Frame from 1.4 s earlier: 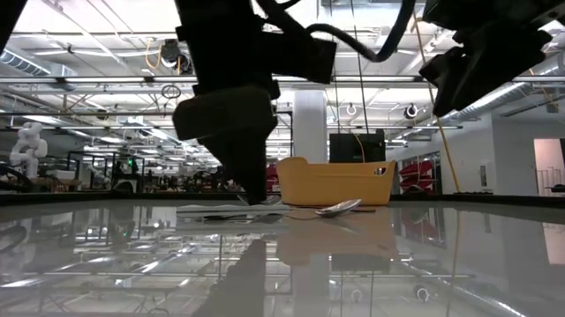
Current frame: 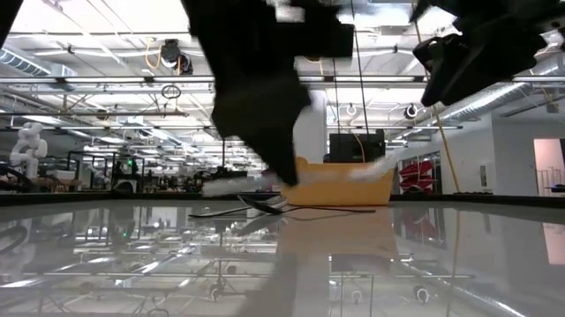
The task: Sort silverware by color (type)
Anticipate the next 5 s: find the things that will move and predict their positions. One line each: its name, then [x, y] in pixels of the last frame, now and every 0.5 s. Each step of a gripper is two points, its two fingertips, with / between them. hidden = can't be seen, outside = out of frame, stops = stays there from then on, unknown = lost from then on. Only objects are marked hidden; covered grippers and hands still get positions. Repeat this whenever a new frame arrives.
spoon with light grey handle: [298, 178] [302, 127] [305, 75] [309, 24] hidden hidden hidden hidden hidden hidden [360, 36]
robot's left gripper: [290, 188]/[291, 189] [280, 84]/[280, 85] [283, 79]/[283, 80] outside outside outside outside outside outside outside outside
robot's right gripper: [434, 118]/[418, 118] [426, 96]/[415, 100] [442, 101]/[430, 105] [450, 73]/[437, 80] [408, 3]/[396, 23] outside/[368, 2] outside outside/[332, 5] outside [361, 6]/[360, 9] [353, 69]/[353, 71]

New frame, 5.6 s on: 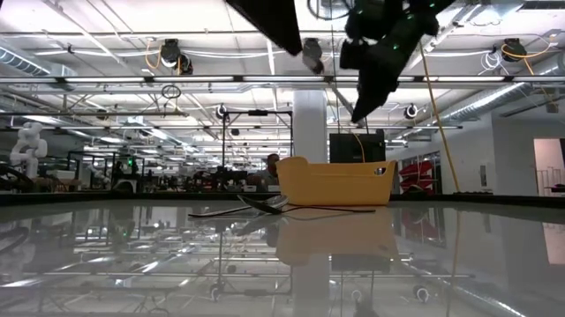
spoon with light grey handle: [331, 86] [329, 136] [335, 148] hidden hidden hidden hidden hidden hidden hidden hidden
robot's left gripper: [287, 44]/[298, 51] [277, 75]/[290, 81] [278, 71]/[293, 76] [279, 71]/[294, 76] [280, 72]/[294, 76] [280, 71]/[294, 76] [282, 75]/[297, 80] [284, 79]/[299, 84] [296, 80]/[313, 84] [287, 74]/[304, 76] [276, 64]/[293, 63]
robot's right gripper: [348, 123]/[348, 124] [358, 163]/[357, 164] [365, 172]/[364, 172] [363, 172]/[362, 172] [363, 172]/[362, 172] [363, 172]/[362, 172] [361, 127]/[360, 127] [361, 139]/[357, 139] [325, 175]/[323, 173] [292, 216]/[288, 208] [304, 202]/[297, 198]

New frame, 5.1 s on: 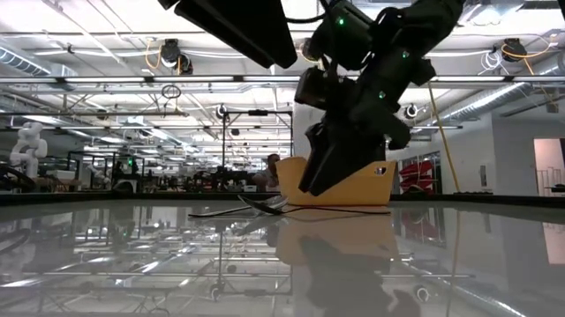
dark metal fork: [309, 208] [309, 208] [310, 209] [389, 121] hidden hidden hidden hidden hidden hidden hidden
robot's left gripper: [276, 64]/[294, 64] [283, 65]/[300, 66] [288, 70]/[304, 73] [286, 65]/[304, 65] [306, 20]/outside outside outside outside outside stops
robot's right gripper: [308, 202]/[300, 198] [309, 237]/[301, 230] [321, 245]/[320, 244] [365, 159]/[365, 159] [491, 50]/[490, 51] outside outside outside outside outside outside

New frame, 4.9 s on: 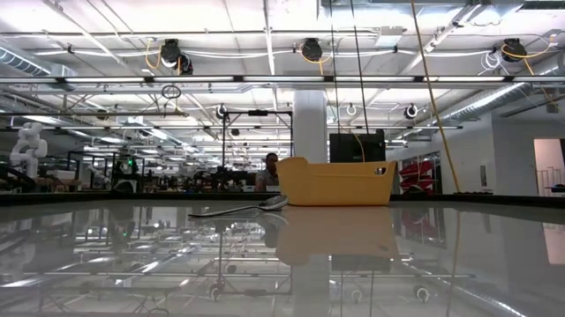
silver fork: [242, 209] [242, 209] [242, 209] [242, 209] [242, 209] [242, 209] [242, 209] [247, 209] [249, 210] [255, 210] [260, 210]
robot's left gripper: outside outside [283, 77]/[305, 72] [248, 142]/[266, 148] [227, 187]/[239, 197] [251, 199]/[264, 207] [251, 204]/[263, 212] [254, 212]/[258, 216] [259, 210]/[259, 210] [337, 98]/[337, 98] [277, 187]/[278, 192]
robot's right gripper: outside outside outside outside outside outside outside outside outside [561, 12]/[547, 11] [563, 10]/[549, 9]

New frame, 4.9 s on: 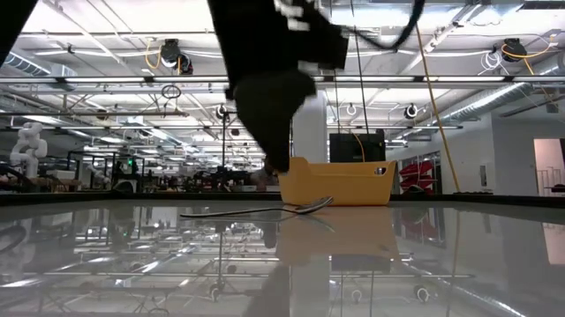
silver fork: [260, 210] [260, 210] [272, 210] [280, 210] [314, 170] [356, 119] [384, 87] [406, 56] [405, 34] [405, 34] [414, 48]
robot's left gripper: [283, 164]/[284, 167] [275, 208]/[279, 212] [292, 212]/[299, 215] [296, 233]/[298, 234] [315, 194]/[315, 194] [379, 123]/[379, 123] [397, 89]/[397, 89] [440, 49]/[440, 49] outside outside outside
robot's right gripper: [563, 8]/[548, 7] outside/[554, 25] outside/[554, 22] outside/[551, 20] [563, 22]/[551, 21] [563, 27]/[550, 26] [523, 40]/[512, 38] [447, 94]/[435, 92] [446, 97]/[395, 86] [446, 84]/[385, 68] [436, 69]/[387, 53]

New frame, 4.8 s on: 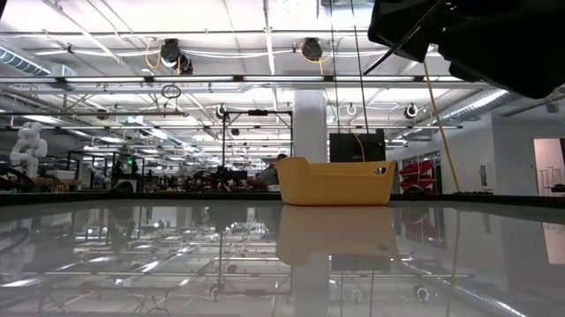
silver fork: [408, 36] [421, 62] [410, 77] [426, 37] [478, 25] hidden hidden hidden hidden hidden hidden
robot's left gripper: outside outside outside outside outside outside outside outside outside outside [334, 51]/[332, 52]
robot's right gripper: [431, 76]/[377, 58] [431, 66]/[398, 56] [397, 112]/[396, 112] [413, 53]/[413, 52] [492, 45]/[492, 45] outside outside outside outside outside [563, 1]/[563, 1]

